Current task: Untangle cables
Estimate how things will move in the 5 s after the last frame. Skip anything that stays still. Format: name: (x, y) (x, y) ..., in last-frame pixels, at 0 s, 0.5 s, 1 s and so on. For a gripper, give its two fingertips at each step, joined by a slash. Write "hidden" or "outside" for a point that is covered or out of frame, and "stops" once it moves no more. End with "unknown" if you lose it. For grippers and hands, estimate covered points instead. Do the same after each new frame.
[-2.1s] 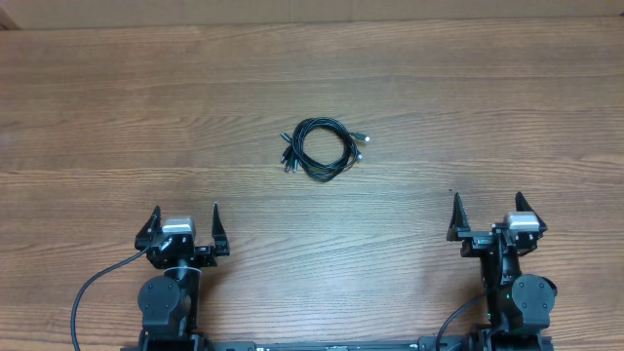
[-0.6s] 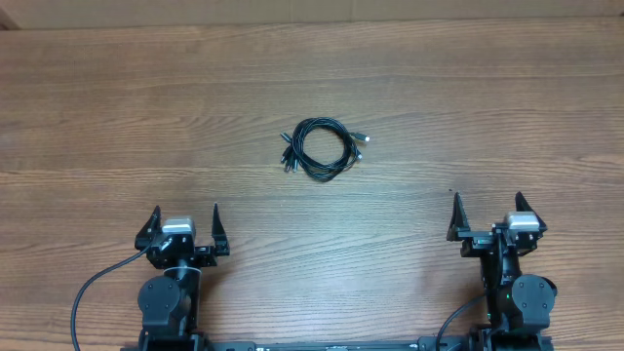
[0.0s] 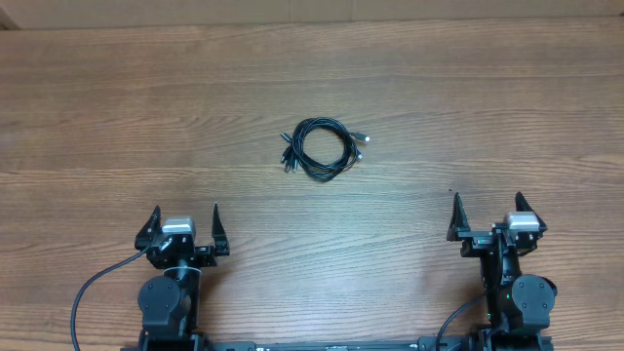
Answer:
robot's left gripper: (161, 209)/(214, 207) (169, 209)/(220, 208) (180, 187)/(232, 191) (215, 109)/(274, 132) (228, 111)/(282, 129) (257, 126)/(304, 132) (270, 134)/(309, 126) (275, 125)/(310, 120) (277, 113)/(311, 128) (289, 126)/(303, 135) (294, 127)/(310, 138)
robot's right gripper: (458, 196)/(514, 193) (451, 196)/(502, 193) (442, 189)/(487, 175) (445, 118)/(495, 106) (423, 108)/(463, 110) (430, 122)/(474, 127) stops

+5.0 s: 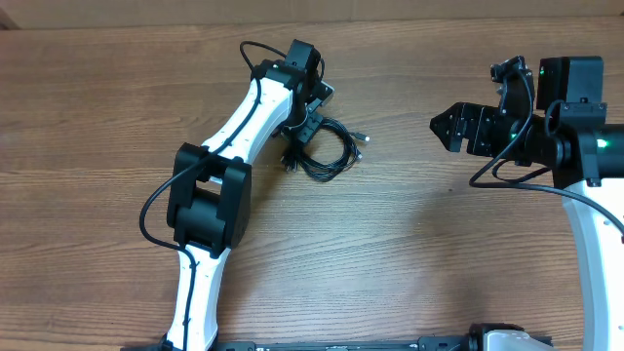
black cable: (325, 149) (321, 145) (343, 96) (354, 91) (355, 93) (353, 95) (333, 82) (290, 55) (281, 39) (312, 26) (344, 13)
black cable: (322, 149) (319, 145) (341, 96) (351, 91) (352, 93) (350, 95) (328, 83) (282, 56) (275, 40) (308, 27) (342, 13)
black cable: (323, 150) (319, 146) (341, 97) (351, 92) (352, 94) (350, 96) (328, 84) (282, 58) (275, 42) (308, 28) (342, 14)
robot's left gripper: (294, 127)/(310, 138) (297, 144)/(297, 144) (309, 75)/(309, 75) (326, 75)/(326, 75) (324, 78)/(325, 78) (324, 78)/(324, 78) (320, 77)/(320, 77) (173, 32)/(173, 32) (271, 48)/(271, 48) (297, 51)/(297, 51) outside
robot's right gripper: (433, 126)/(474, 130) (433, 127)/(474, 131) (430, 126)/(469, 127) (399, 130)/(424, 104) (393, 94)/(420, 78) (371, 107)/(394, 98) (394, 102)/(394, 102) (546, 77)/(546, 77) (435, 95)/(460, 88) (395, 108)/(428, 95) (396, 107)/(429, 93)

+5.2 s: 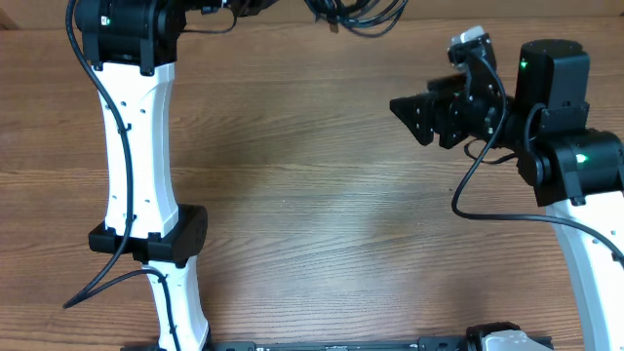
black cable: (357, 8) (371, 6) (371, 3) (392, 8) (408, 12) (401, 13) (394, 9) (381, 19) (370, 34) (388, 94) (402, 132)
black cable: (355, 8) (363, 6) (361, 3) (385, 8) (402, 12) (395, 13) (391, 7) (373, 18) (364, 34) (362, 126) (361, 186)
black cable: (355, 8) (363, 6) (361, 3) (385, 8) (402, 12) (395, 13) (391, 7) (373, 18) (364, 35) (363, 130) (363, 191)
robot's right gripper: (392, 105)/(423, 84) (388, 49)/(413, 9) (389, 39)/outside (389, 38)/outside (391, 34)/outside (402, 16)/(402, 16) (390, 35)/(390, 35) (441, 25)/(441, 25) outside (517, 4)/(517, 4) (517, 6)/(517, 6)

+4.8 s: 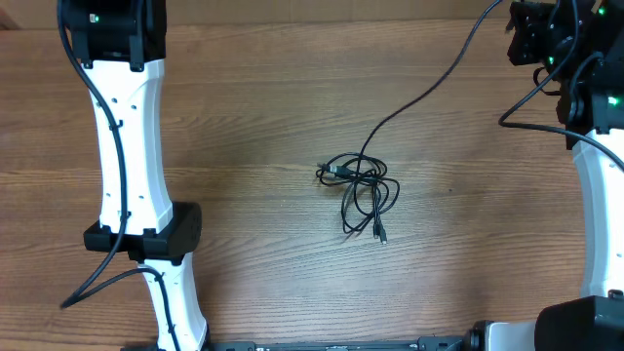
black cable: (402, 132) (402, 132) (411, 127) (464, 186) (388, 193) (331, 195) (330, 195) (330, 196) (326, 196) (318, 194) (323, 161)
black cable: (361, 185) (361, 186) (361, 185) (370, 190) (372, 195) (372, 199) (372, 199) (372, 199) (369, 197) (365, 192) (357, 171)
black cable: (363, 190) (363, 191) (364, 190) (372, 193) (374, 199) (374, 203) (374, 203) (373, 203) (370, 201) (366, 196) (358, 175)
robot's left gripper: outside outside (175, 0)/outside (151, 3)/outside (160, 3)/(231, 2) (163, 1)/(233, 3) (163, 2)/(233, 4) (163, 4)/(233, 6) (164, 6)/(234, 8) (165, 7)/(235, 9) (170, 6)/(239, 9)
robot's right gripper: (516, 6)/(516, 6) outside (541, 0)/(541, 0) (590, 75)/(590, 75) (483, 68)/(563, 33) (410, 151)/(452, 145) (361, 213)/(388, 194) (367, 228)/(390, 219) (382, 222)/(382, 222) (361, 206)/(361, 206) (367, 150)/(367, 150)

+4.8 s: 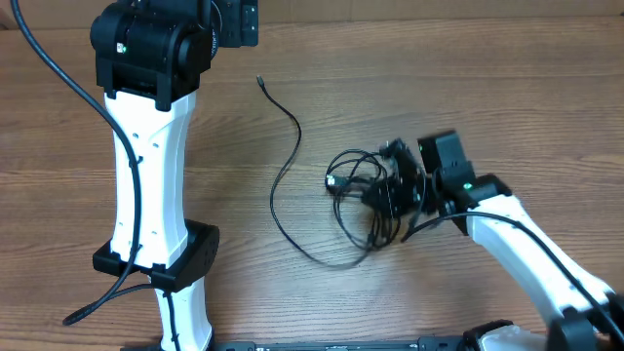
black cable: (314, 191) (341, 102) (337, 81) (392, 129) (424, 131) (448, 119) (477, 122) (519, 181) (549, 183) (557, 85) (585, 132)
black cable: (363, 191) (345, 132) (329, 138) (318, 155) (321, 155) (327, 149) (331, 147) (329, 156) (326, 167) stops
black cable: (364, 195) (347, 135) (329, 142) (316, 162) (319, 164) (325, 161) (329, 160) (325, 167) (323, 176) stops
robot's left gripper: (169, 7)/(238, 9) (171, 6)/(241, 8) (173, 6)/(242, 9) (171, 12)/(239, 16) (104, 8)/(183, 5) (91, 10)/(172, 7) (84, 12)/(165, 8) (57, 18)/(138, 9) (57, 17)/(138, 9) (72, 20)/(145, 15) (72, 19)/(145, 14)
robot's right gripper: (365, 196)/(365, 196) (399, 39)/(399, 39) outside outside outside outside outside outside outside outside outside

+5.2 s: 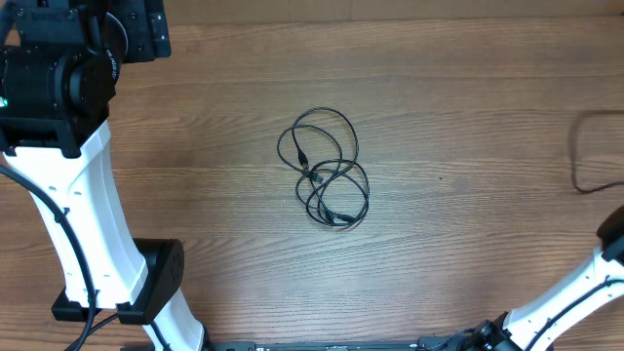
black cable: (597, 151) (580, 154) (605, 117) (587, 132) (573, 147) (572, 151) (571, 153) (571, 153) (571, 153) (587, 97) (603, 70)
robot's left gripper: (76, 20)/(149, 16) (85, 19)/(157, 15) (96, 21)/(165, 17) (98, 16)/(167, 12) (99, 16)/(166, 13) (100, 21)/(167, 19) (102, 21)/(169, 19) (103, 25)/(170, 23) (103, 26)/(170, 24) (101, 26)/(171, 24) (105, 19)/(171, 16)
robot's right gripper: outside outside outside outside outside outside outside (613, 153)/(613, 196) (580, 191)/(580, 191) outside outside

